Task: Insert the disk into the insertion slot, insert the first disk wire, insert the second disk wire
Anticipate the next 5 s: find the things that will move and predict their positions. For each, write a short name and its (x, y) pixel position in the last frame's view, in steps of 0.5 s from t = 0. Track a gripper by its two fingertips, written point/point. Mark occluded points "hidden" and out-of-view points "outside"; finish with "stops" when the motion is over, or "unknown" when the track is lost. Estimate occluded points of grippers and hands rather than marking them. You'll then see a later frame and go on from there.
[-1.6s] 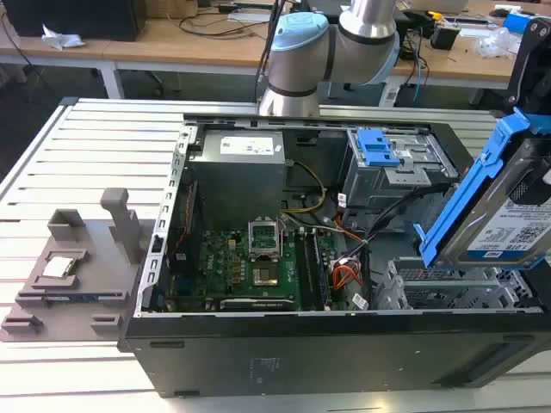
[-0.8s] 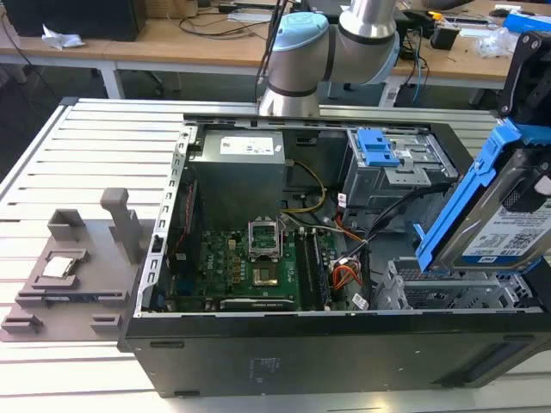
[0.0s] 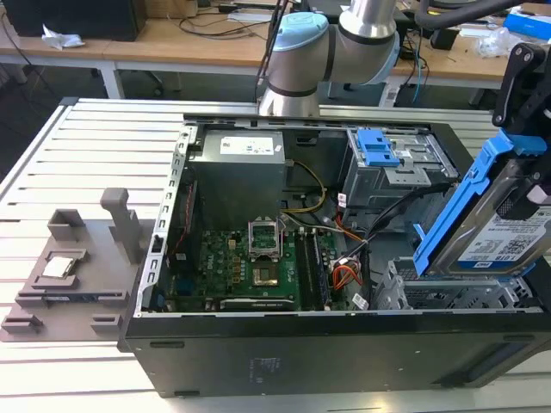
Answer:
hard disk in blue caddy: (504, 213) (501, 216) (498, 220) (495, 223) (492, 227) (490, 227) (487, 227) (484, 227) (482, 227) (480, 226) (478, 225)
gripper: (495, 186)/(512, 209) (491, 191)/(508, 214) (488, 196)/(504, 219) (485, 199)/(501, 222) (483, 203)/(498, 226) (480, 206)/(495, 229) (478, 208)/(493, 231) (475, 203)/(488, 225) (472, 198)/(485, 220) (468, 194)/(481, 215) (466, 196)/(479, 216)

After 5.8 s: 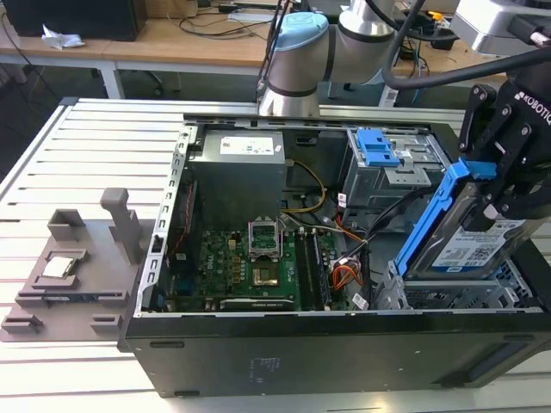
hard disk in blue caddy: (474, 225) (473, 227) (471, 229) (469, 233) (467, 235) (466, 236) (461, 245) (454, 256) (448, 266) (442, 277) (438, 283)
gripper: (462, 201)/(475, 222) (460, 204)/(473, 225) (458, 207)/(470, 228) (456, 211)/(468, 231) (454, 213)/(466, 234) (454, 214)/(466, 234) (453, 211)/(468, 237) (454, 214)/(466, 234) (460, 224)/(460, 224) (460, 224)/(460, 224) (467, 221)/(467, 221)

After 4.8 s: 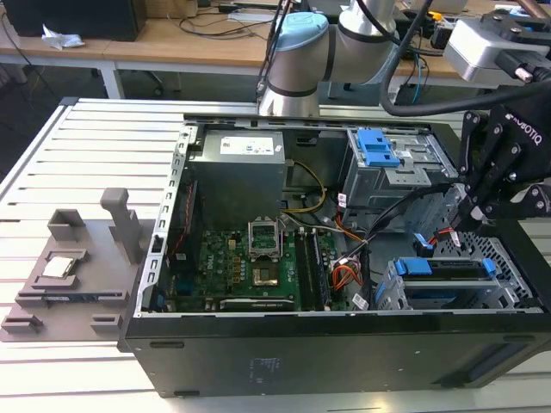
gripper: (463, 223)/(463, 223) (476, 219)/(477, 220) (474, 224)/(474, 224) (471, 228)/(471, 228) (469, 231)/(469, 231) (467, 234)/(467, 234) (466, 235)/(466, 236) (466, 235)/(466, 236) (466, 235)/(466, 236) (462, 229)/(470, 242) (459, 221)/(472, 245)

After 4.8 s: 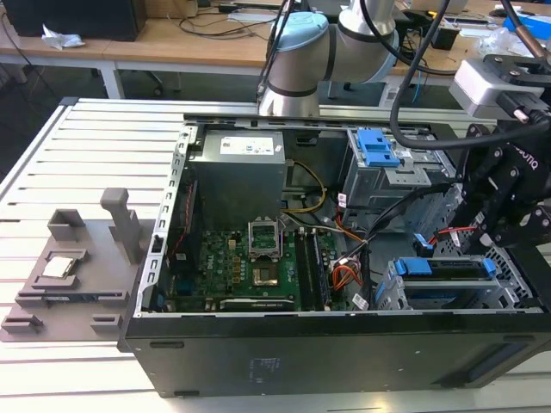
gripper: (460, 224)/(473, 247) (457, 216)/(470, 239) (454, 209)/(467, 231) (458, 207)/(472, 229) (476, 206)/(490, 227) (481, 205)/(496, 227) (480, 205)/(497, 227) (479, 206)/(497, 226) (476, 206)/(494, 227) (475, 214)/(494, 234) (476, 220)/(495, 239)

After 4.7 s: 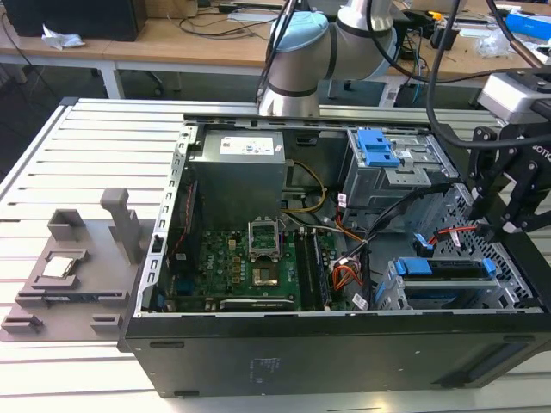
red disk wire with black connector: (458, 231) (458, 231) (457, 230) (456, 230) (454, 230) (451, 229) (449, 229) (446, 229) (443, 229) (441, 230) (438, 230)
gripper: (476, 217)/(494, 236) (476, 220)/(495, 239) (477, 222)/(493, 238) (483, 228)/(487, 232) (483, 228)/(487, 232) (485, 225)/(489, 229) (485, 224)/(489, 229) (475, 224)/(479, 229) (465, 225)/(469, 229) (457, 225)/(461, 229) (455, 225)/(459, 229)

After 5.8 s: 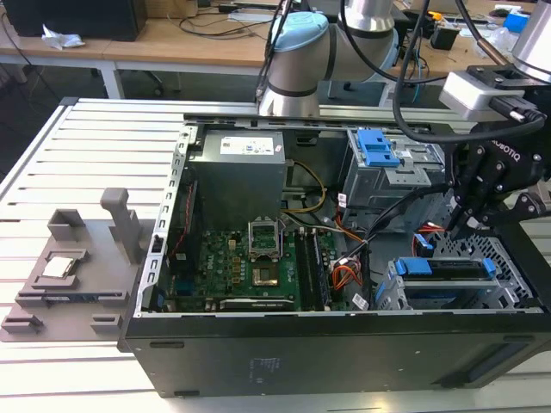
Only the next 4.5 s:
red disk wire with black connector: (434, 231) (436, 235) (438, 239) (440, 241) (439, 239) (437, 235) (435, 233) (436, 237) (438, 242) (439, 244)
gripper: (456, 228)/(460, 232) (459, 234)/(464, 238) (463, 240)/(467, 244) (465, 243)/(469, 248) (462, 241)/(466, 246) (457, 233)/(460, 238) (456, 232)/(458, 237) (456, 239)/(459, 244) (458, 247)/(460, 252) (459, 249)/(462, 254)

